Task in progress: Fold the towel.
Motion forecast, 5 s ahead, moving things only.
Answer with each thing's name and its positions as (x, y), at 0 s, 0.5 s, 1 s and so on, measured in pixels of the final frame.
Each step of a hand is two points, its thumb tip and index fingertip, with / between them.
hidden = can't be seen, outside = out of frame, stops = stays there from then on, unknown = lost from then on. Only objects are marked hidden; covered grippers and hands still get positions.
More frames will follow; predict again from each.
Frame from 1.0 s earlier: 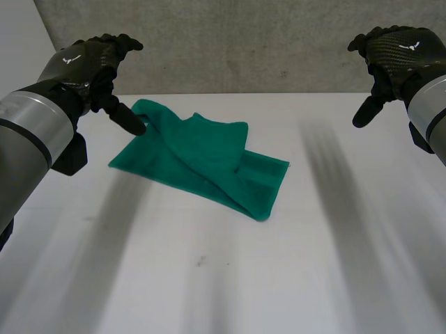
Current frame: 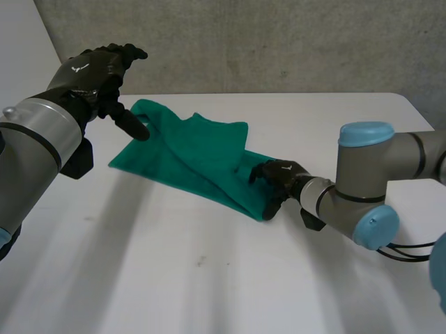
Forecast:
green towel: (199, 157) (219, 155) (240, 152) (246, 160) (207, 168) (228, 59) (235, 145) (240, 187) (240, 193) (241, 191) (245, 185)
left robot hand: (145, 136)/(146, 56) (141, 151)/(141, 94) (137, 166)/(136, 133) (126, 177)/(125, 163) (94, 173)/(99, 159) outside (125, 180)/(128, 161) (111, 187)/(114, 171) (107, 187)/(109, 171) (106, 189)/(108, 174) (104, 194)/(107, 179)
right robot hand: (267, 216)/(252, 181) (273, 167)/(260, 136) (280, 118)/(268, 90) (292, 103)/(281, 80) (320, 196)/(307, 181) outside (323, 202)/(311, 181) (337, 237)/(313, 196) (358, 239)/(331, 196) (351, 235)/(325, 205) (378, 215)/(358, 195)

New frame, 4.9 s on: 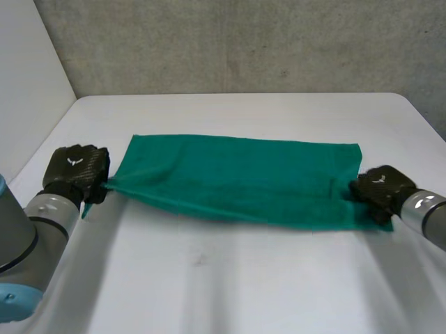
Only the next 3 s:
green towel: (245, 182) (245, 196) (246, 205) (254, 197) stops
left robot hand: (102, 194)/(106, 179) (109, 195)/(113, 180) (119, 191)/(125, 172) (141, 178)/(148, 141) (144, 191)/(155, 142) (138, 193)/(150, 140) (135, 205)/(146, 147)
right robot hand: (376, 218)/(355, 197) (383, 203)/(369, 188) (385, 189)/(375, 175) (370, 179)/(354, 149) (359, 186)/(339, 145) (367, 166)/(358, 117) (392, 230)/(376, 198)

